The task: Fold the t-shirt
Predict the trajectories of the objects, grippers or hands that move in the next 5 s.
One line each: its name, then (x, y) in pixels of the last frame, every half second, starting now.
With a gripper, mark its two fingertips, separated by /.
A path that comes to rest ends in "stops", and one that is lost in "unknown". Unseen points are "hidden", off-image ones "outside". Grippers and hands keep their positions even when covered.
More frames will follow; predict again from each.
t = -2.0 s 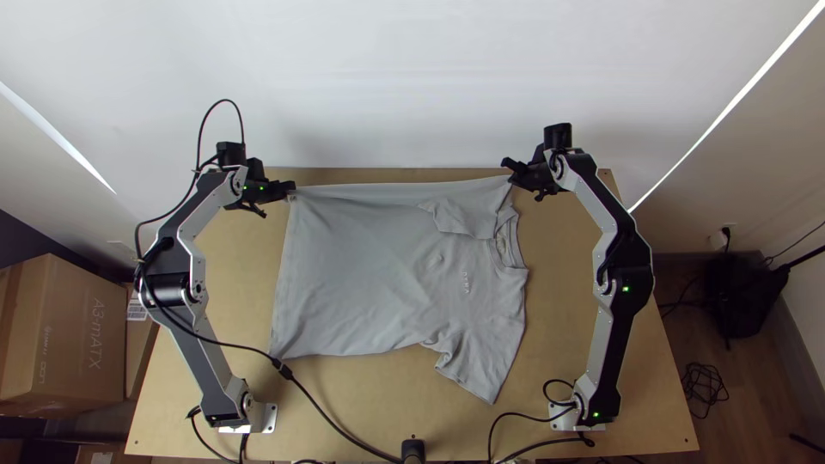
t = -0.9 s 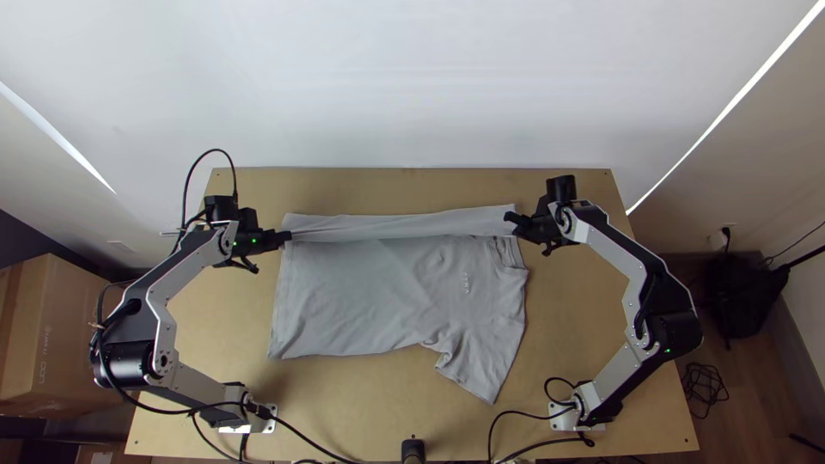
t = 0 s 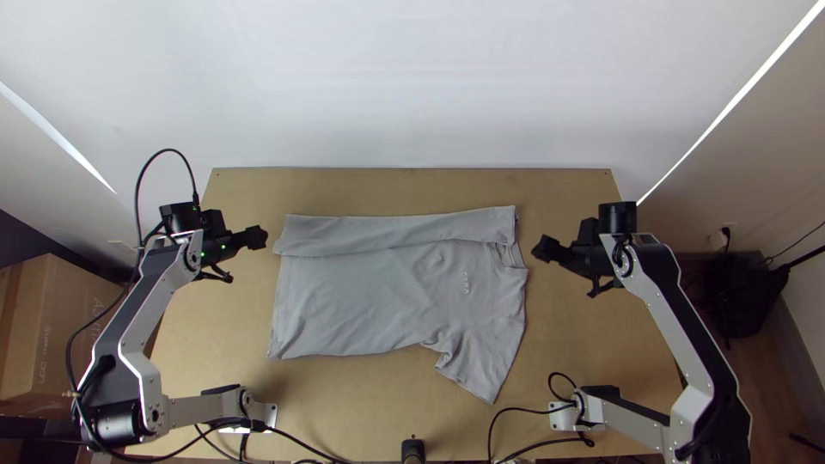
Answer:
gray t-shirt: (405, 289) (405, 289) (405, 289) (405, 289) (405, 289) (406, 289) (407, 289) (406, 277) (405, 266) (403, 255) (403, 249)
robot's left gripper: (241, 242)/(272, 235) (230, 246)/(263, 240) (230, 248)/(263, 241) (247, 310)/(278, 322) (257, 347)/(280, 372) (268, 343)/(289, 369) (260, 340)/(282, 362) (260, 309)/(285, 329) (260, 273)/(287, 290) (262, 240)/(289, 254) (266, 218)/(293, 229)
robot's right gripper: (529, 249)/(560, 261) (521, 314)/(552, 326) (510, 324)/(540, 333) (502, 327)/(532, 335) (501, 334)/(531, 340) (515, 338)/(515, 338) (518, 323)/(546, 335) (524, 304)/(547, 316) (529, 286)/(529, 286) (523, 240)/(523, 240) (511, 210)/(513, 212)

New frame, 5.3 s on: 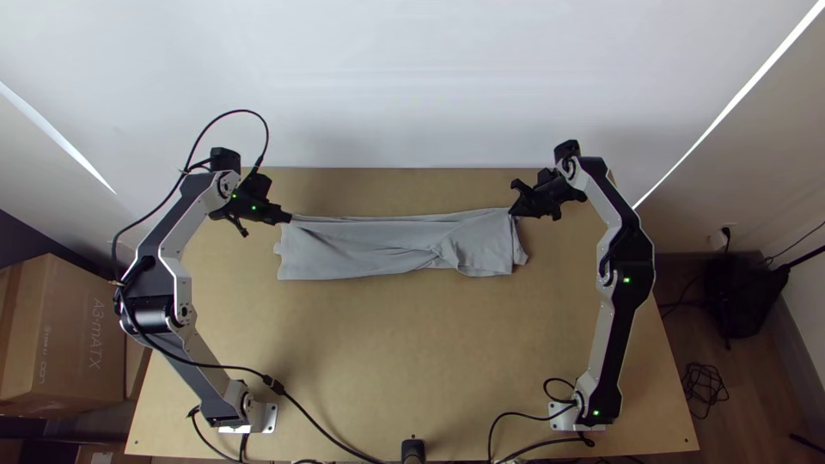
gray t-shirt: (402, 245) (402, 245) (402, 245) (399, 246) (392, 249) (380, 248) (367, 246) (378, 246) (388, 246) stops
robot's left gripper: (272, 216)/(298, 223) (256, 219)/(282, 221) (262, 245)/(285, 242) (288, 249)/(311, 247) (271, 264)/(295, 258) (204, 261)/(232, 254) (283, 231)/(313, 231) (343, 219)/(373, 221) (395, 224)/(424, 231) (418, 224)/(447, 235) (318, 154)/(353, 156)
robot's right gripper: (498, 203)/(521, 218) (534, 206)/(556, 225) (550, 194)/(553, 221) (552, 200)/(555, 226) (548, 216)/(553, 240) (535, 235)/(544, 257) (533, 239)/(543, 261) (536, 243)/(547, 266) (542, 247)/(553, 271) (517, 253)/(535, 271) (447, 241)/(470, 253)

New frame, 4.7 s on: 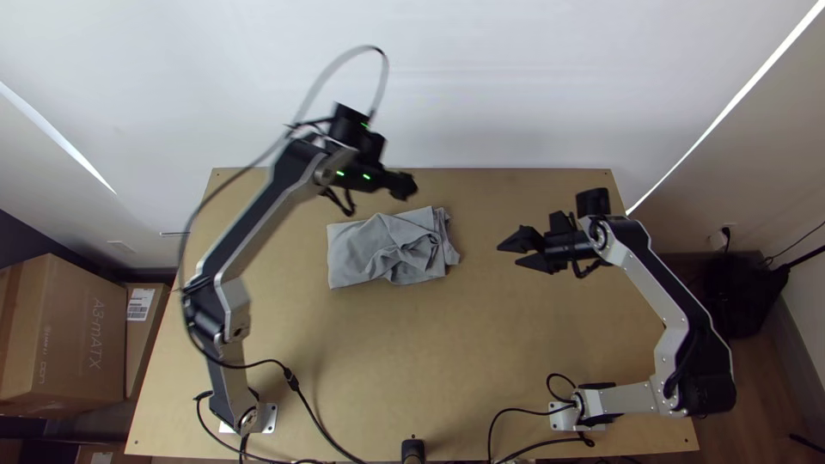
gray t-shirt: (392, 249) (392, 249) (392, 249) (393, 247) (393, 246) (393, 246) (397, 245) (406, 242) (471, 227) (536, 211) (574, 209)
robot's left gripper: (389, 184)/(421, 193) (290, 163)/(325, 162) (231, 185)/(269, 178) (203, 194)/(242, 185) (201, 201)/(240, 192) (194, 202)/(233, 193) (184, 207)/(224, 197) stops
robot's right gripper: (494, 246)/(515, 262) (421, 249)/(446, 259) (395, 243)/(420, 253) (407, 208)/(431, 217) (443, 197)/(466, 208) (436, 224)/(459, 229) (420, 234)/(447, 232) (438, 225)/(466, 225) (483, 204)/(508, 212) (568, 197)/(592, 215) (622, 225)/(642, 250)

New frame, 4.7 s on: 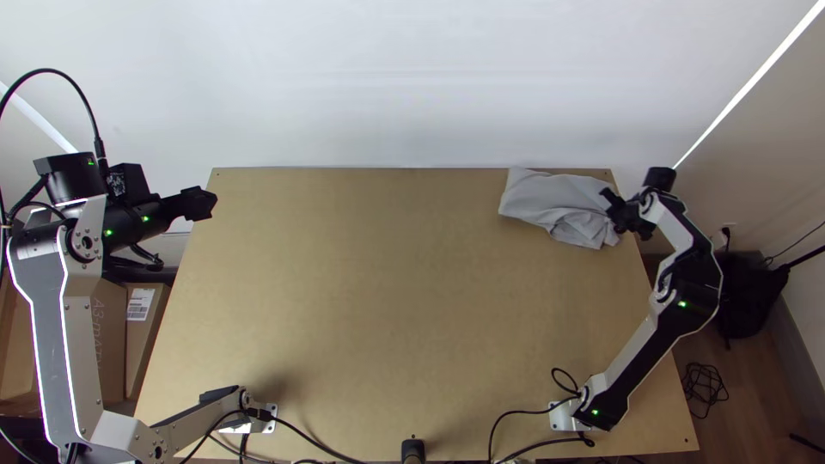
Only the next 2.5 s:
gray t-shirt: (562, 205) (581, 212) stops
robot's left gripper: (182, 208)/(223, 198) (185, 202)/(225, 193) (174, 184)/(217, 177) (138, 199)/(190, 194) (170, 257)/(219, 255) (213, 286)/(252, 283)
robot's right gripper: (600, 204)/(621, 226) (637, 220)/(659, 246) (668, 143)/(709, 160) (717, 136)/(780, 143) (665, 259)/(722, 250) (575, 268)/(614, 265)

